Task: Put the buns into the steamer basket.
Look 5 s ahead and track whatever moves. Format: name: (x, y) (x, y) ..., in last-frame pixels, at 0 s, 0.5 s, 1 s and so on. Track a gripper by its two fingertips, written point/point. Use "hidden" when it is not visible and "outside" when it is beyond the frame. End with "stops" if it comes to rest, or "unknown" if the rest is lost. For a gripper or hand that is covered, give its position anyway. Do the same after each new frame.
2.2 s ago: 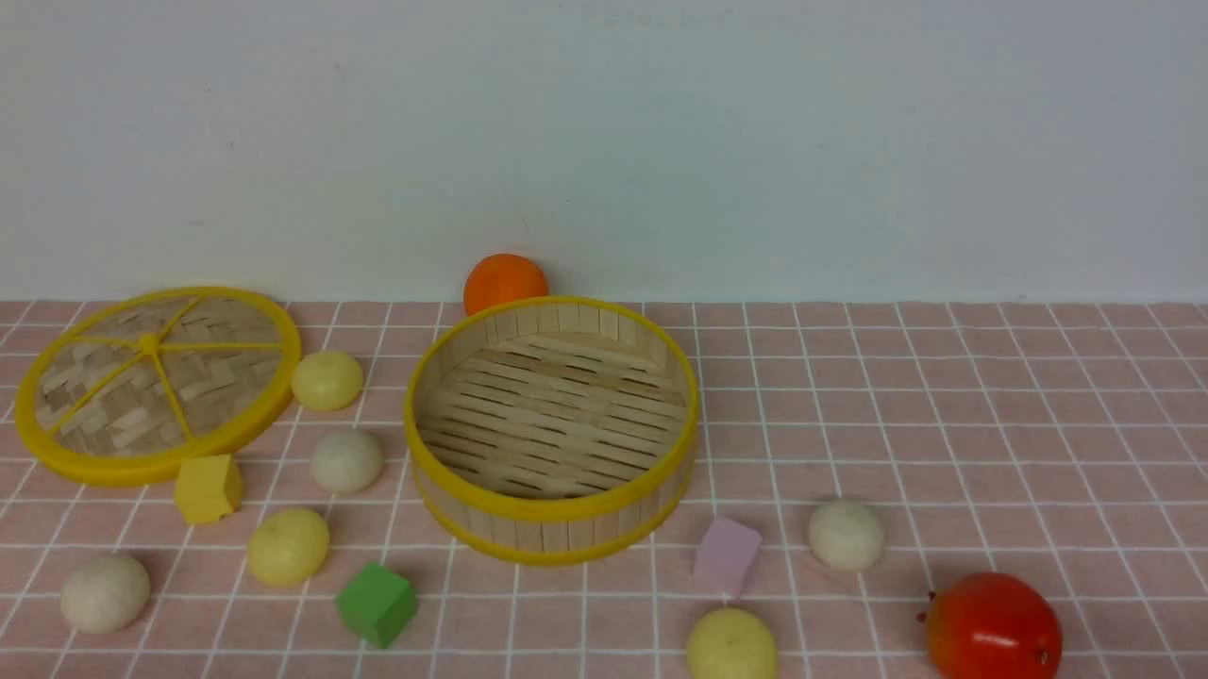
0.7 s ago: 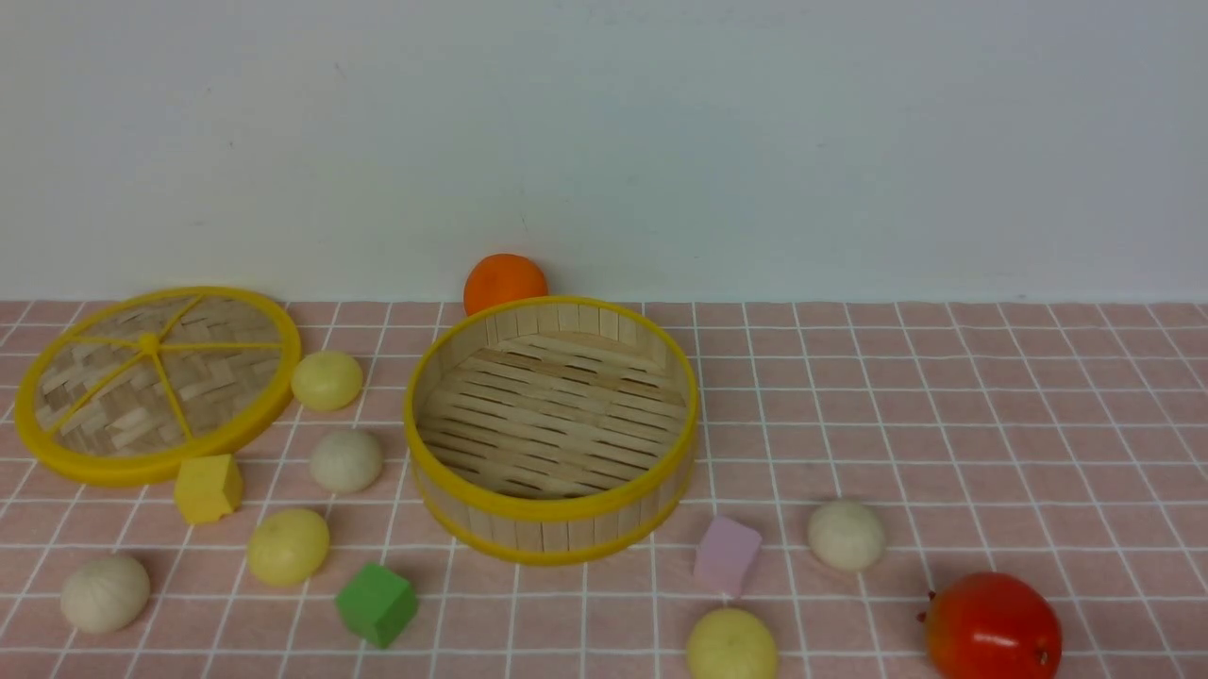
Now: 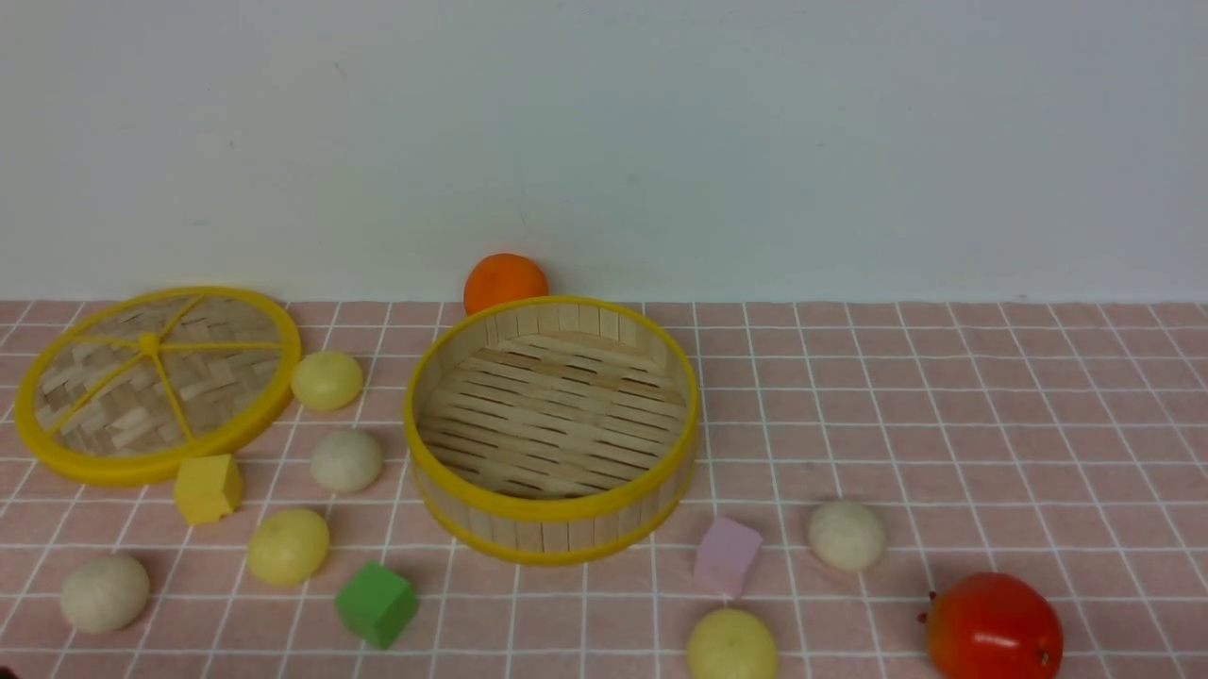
white bun: (104, 592) (104, 592) (104, 592) (104, 592) (104, 592) (104, 592) (104, 594) (136, 509) (307, 403) (494, 444) (496, 452)
robot's left gripper: outside outside outside (22, 430)/(68, 408) (85, 537)/(128, 519) (70, 567)/(126, 537) (86, 583)/(142, 554) (103, 547)/(107, 545) (388, 313)/(392, 312) (496, 449)/(519, 442) (328, 305)/(405, 288)

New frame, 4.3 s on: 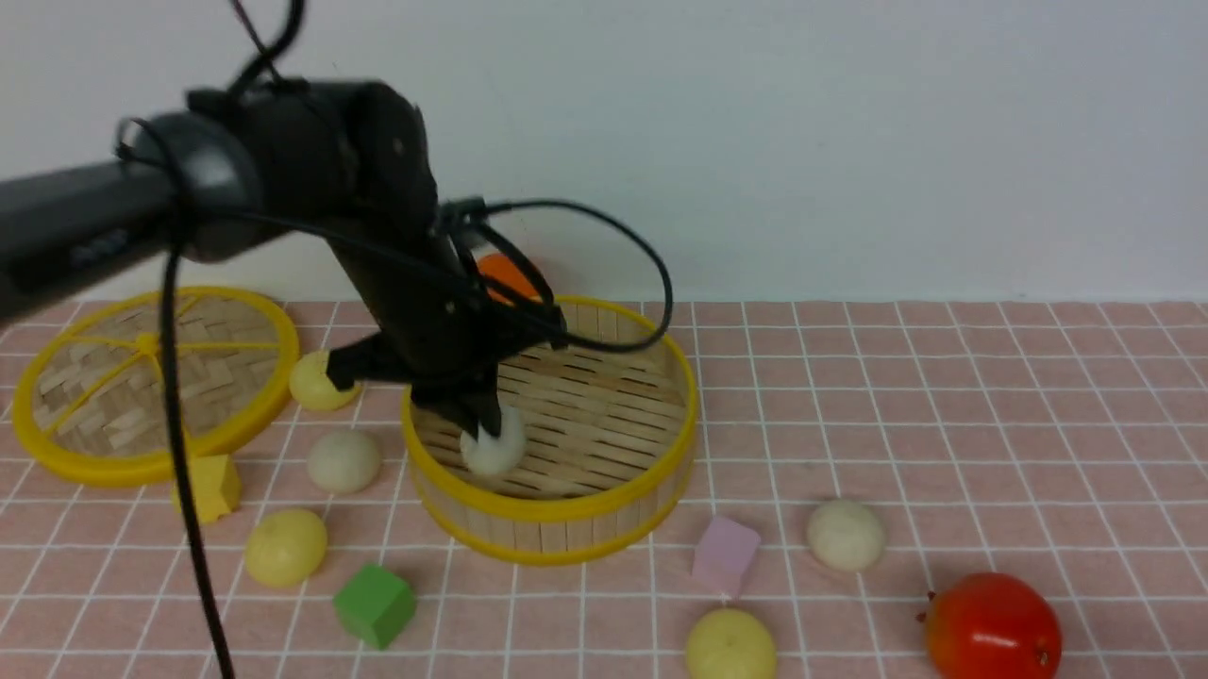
yellow bun: (327, 381) (327, 381) (327, 381) (327, 381) (325, 383) (315, 353) (443, 354) (505, 358) stops
robot's left gripper: (503, 412)/(509, 410) (439, 378)/(511, 365) (297, 339)/(351, 322) (321, 340)/(366, 327) (326, 358)/(365, 347) (327, 313)/(328, 313) (499, 284)/(500, 284) (482, 326)/(526, 321) (287, 350)/(361, 338) (325, 415)/(369, 409) (337, 434)/(375, 428)

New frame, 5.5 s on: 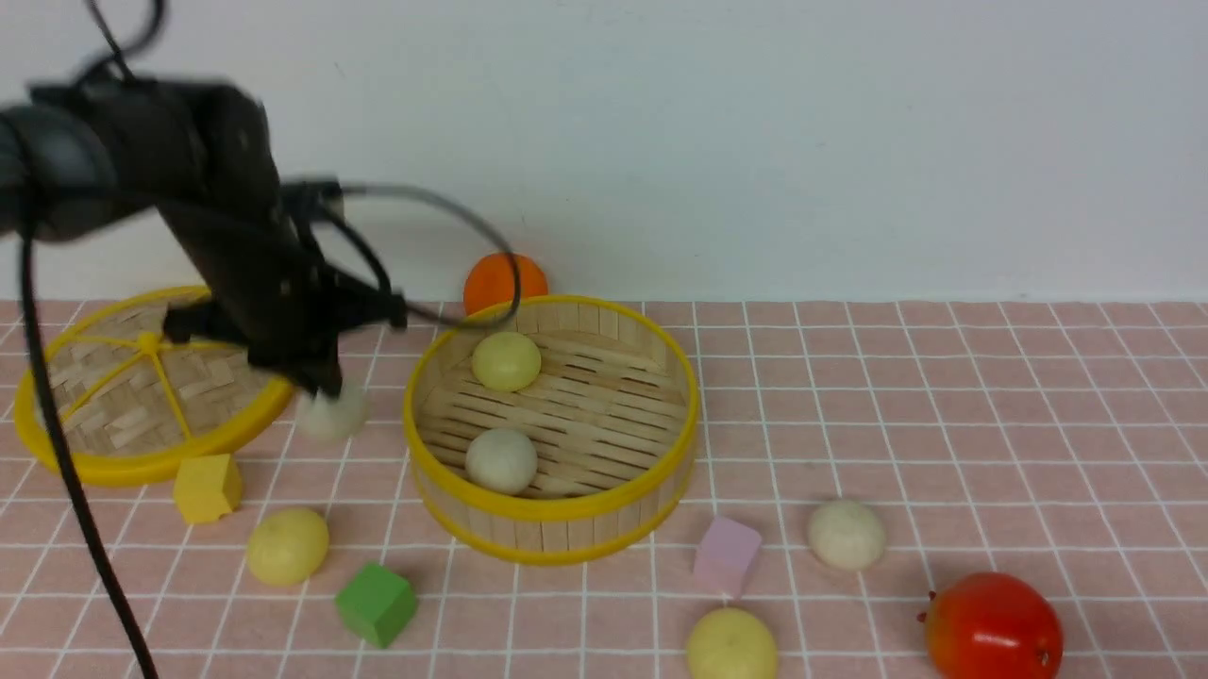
white bun: (330, 411) (459, 383) (468, 413) stops
yellow bun: (287, 545) (287, 545) (287, 545) (287, 545) (287, 545) (294, 501) (305, 428) (560, 410) (575, 470) stops
robot's left gripper: (349, 375)/(351, 375) (476, 351)/(477, 350) (461, 383)/(492, 379) (259, 451)/(326, 438) (263, 528)/(308, 516) (285, 534)/(326, 521) (298, 457)/(299, 457) (570, 377)/(572, 376) (580, 451)/(609, 445) (339, 178)/(429, 170) outside

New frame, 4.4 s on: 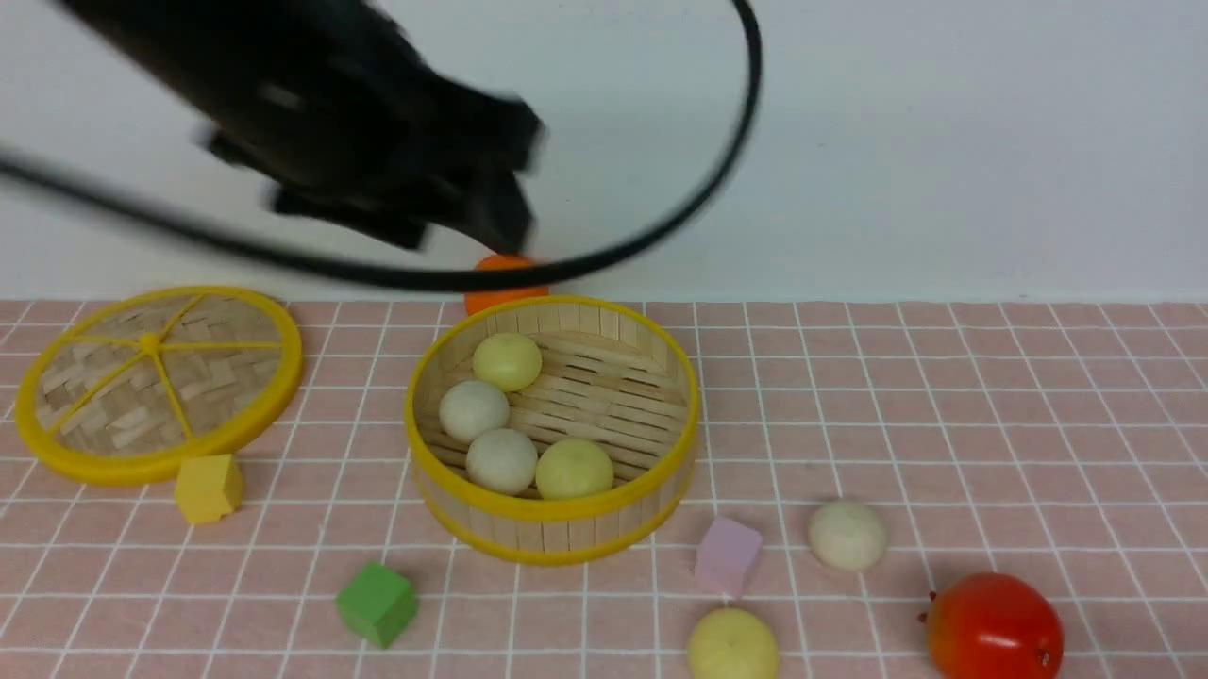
robot's left gripper: (438, 211)/(533, 205) outside outside outside outside stops
robot's right gripper: outside outside outside outside outside outside outside outside (1078, 431)/(1120, 439) (826, 503)/(860, 502) (835, 518)/(869, 517)

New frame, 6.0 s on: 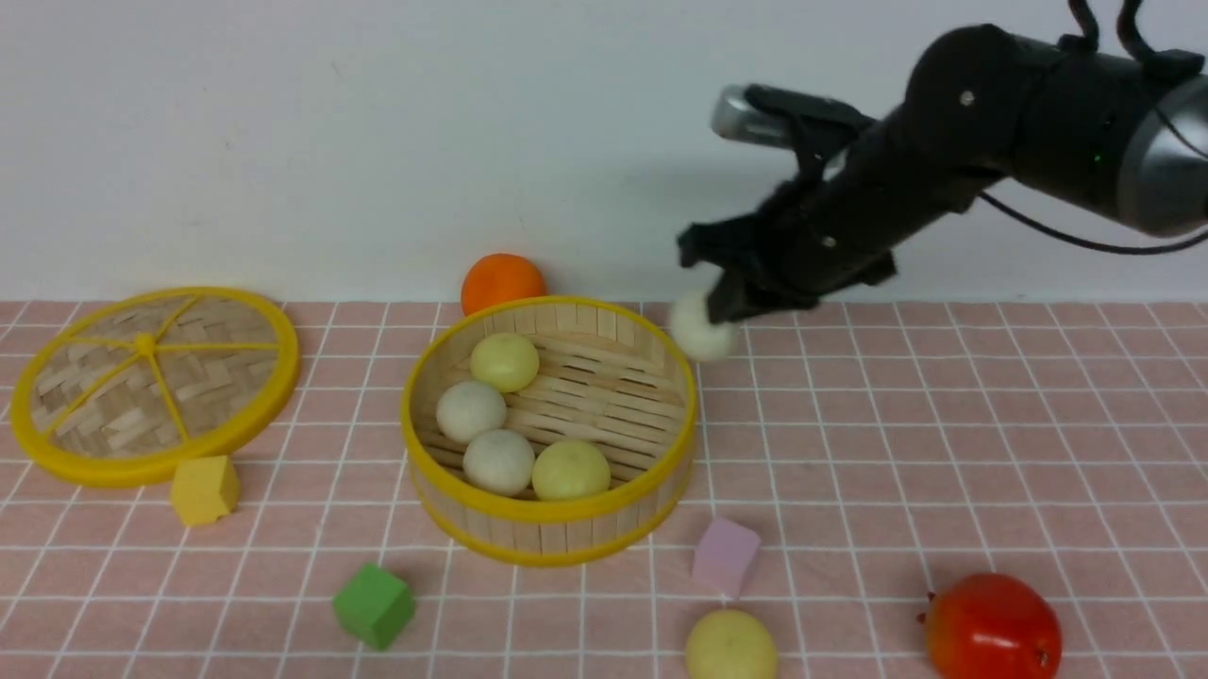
white bun: (704, 324) (647, 383) (627, 421) (619, 432) stops
yellow bun: (730, 651) (730, 651) (730, 651) (730, 651) (730, 651) (736, 649) (620, 356) (601, 340) (608, 351) stops
robot's right gripper: (715, 317)/(718, 317) (651, 392)/(654, 392) (628, 384)/(650, 383) (685, 560)/(735, 550) (698, 647)/(742, 635) (726, 654)/(729, 653) (609, 254)/(612, 253) (603, 336)/(625, 335) (675, 224)/(743, 213) (864, 293)/(865, 293) (944, 257)/(944, 257)

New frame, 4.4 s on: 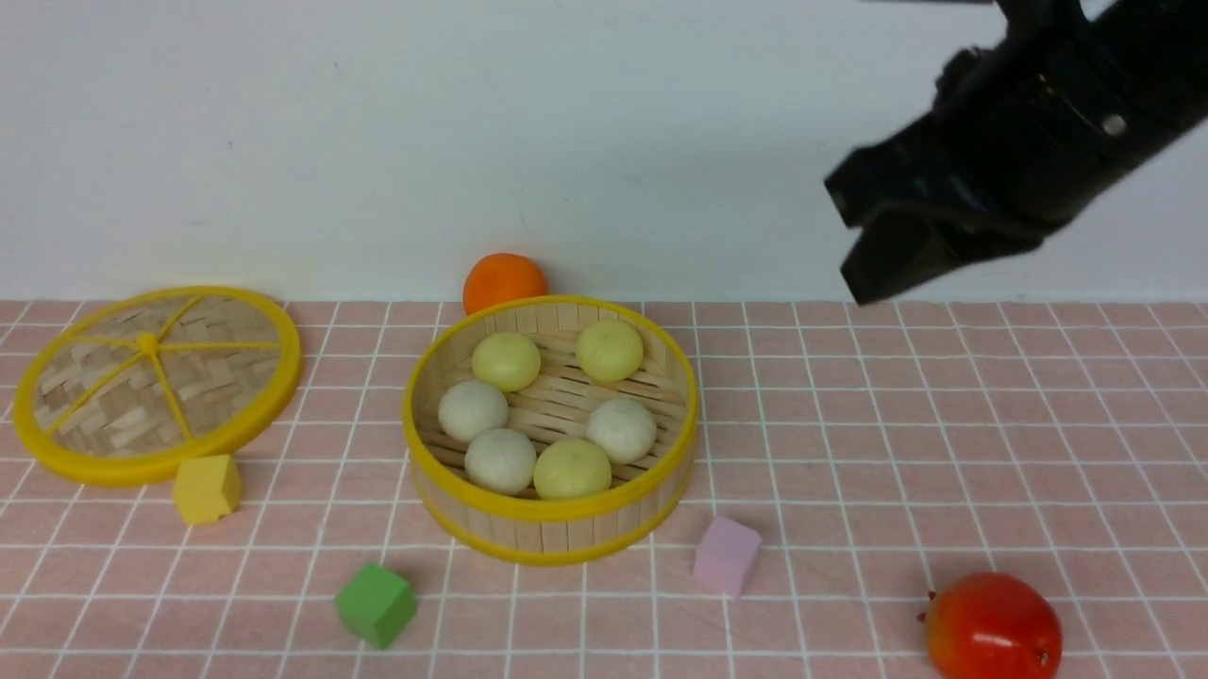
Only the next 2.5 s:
robot's right gripper: (850, 283)/(850, 283) (897, 286)/(897, 285) outside outside stops

